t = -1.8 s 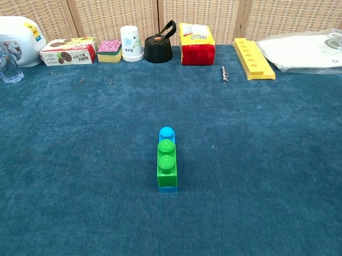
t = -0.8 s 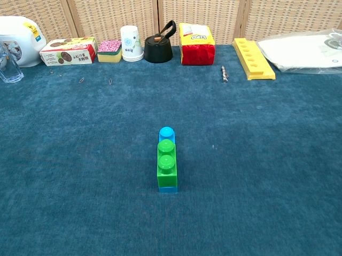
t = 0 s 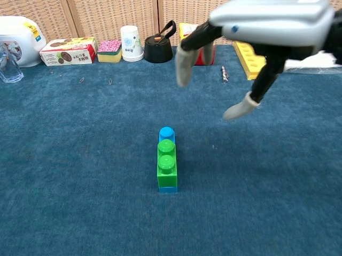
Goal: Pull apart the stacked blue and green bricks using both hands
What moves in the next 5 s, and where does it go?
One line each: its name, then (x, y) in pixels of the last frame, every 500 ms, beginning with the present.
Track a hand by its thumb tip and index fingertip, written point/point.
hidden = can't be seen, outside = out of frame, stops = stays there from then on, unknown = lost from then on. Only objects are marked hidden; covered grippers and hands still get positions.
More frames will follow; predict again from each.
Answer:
green two-stud brick: (167, 164) (167, 164) (167, 164) (167, 164) (169, 165) (167, 161) (180, 117) (216, 46) (247, 8) hidden hidden
blue four-stud brick: (168, 161) (168, 161) (168, 161) (168, 161) (169, 161) (169, 158) (183, 123) (212, 71) (235, 34) (240, 17) (232, 11)
left robot hand: outside outside outside outside outside outside outside outside (62, 87)/(88, 32) (110, 54)/(127, 20) (148, 30)/(164, 21)
right robot hand: (225, 117)/(183, 85) (203, 142)/(159, 119) (186, 162)/(139, 148) (186, 166)/(139, 154) (183, 175)/(152, 163) (176, 177)/(159, 160) (180, 136)/(172, 107) (206, 60)/(207, 21) (250, 15)/(246, 1) outside outside

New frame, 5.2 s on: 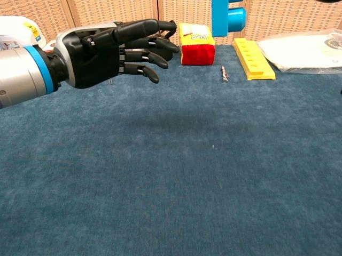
green two-stud brick: hidden hidden hidden hidden hidden hidden hidden hidden (269, 34) (272, 101) (289, 126)
blue four-stud brick: (227, 11) (215, 15) (207, 16) (211, 16) (212, 18) (205, 14) (184, 9) (162, 4) (103, 11) (62, 33) (50, 73)
left robot hand: (157, 25)/(175, 27) (192, 30)/(206, 29) (219, 21)/(230, 20) (210, 6)/(218, 6) (204, 1)/(213, 0) (197, 0)/(206, 0) (174, 0)/(187, 0) (152, 0)/(167, 0) (99, 0)/(110, 0) (50, 35)/(71, 10) (41, 76)/(59, 42)
right robot hand: outside outside outside outside outside outside outside outside (252, 37)/(262, 10) (265, 114)/(264, 88) (286, 135)/(274, 112)

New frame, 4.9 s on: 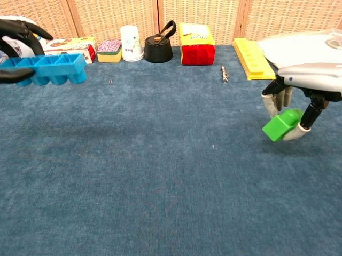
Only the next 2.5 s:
green two-stud brick: (284, 125) (309, 132) (320, 137) (321, 140) stops
blue four-stud brick: (43, 69) (77, 88) (94, 125) (96, 155) stops
left robot hand: (34, 73)/(52, 38) (70, 91)/(85, 54) (98, 113)/(115, 65) (92, 109)/(109, 45) outside outside
right robot hand: (284, 139)/(276, 118) (296, 123)/(267, 87) (308, 106)/(271, 62) (322, 89)/(290, 42) (341, 83)/(325, 42) outside

